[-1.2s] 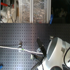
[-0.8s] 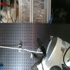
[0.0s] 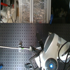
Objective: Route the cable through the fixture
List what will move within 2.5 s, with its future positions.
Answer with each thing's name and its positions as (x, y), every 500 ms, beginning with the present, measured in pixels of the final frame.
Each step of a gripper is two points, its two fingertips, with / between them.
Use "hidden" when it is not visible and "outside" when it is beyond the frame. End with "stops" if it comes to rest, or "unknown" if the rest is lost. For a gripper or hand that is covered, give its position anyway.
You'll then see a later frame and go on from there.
white cable: (35, 49) (35, 50) (35, 51) stops
robot's right gripper: (42, 31)/(43, 30) (40, 28)/(40, 28) (38, 28)/(39, 27) (37, 27)/(37, 26) (36, 26)/(37, 25) (36, 25)/(37, 24)

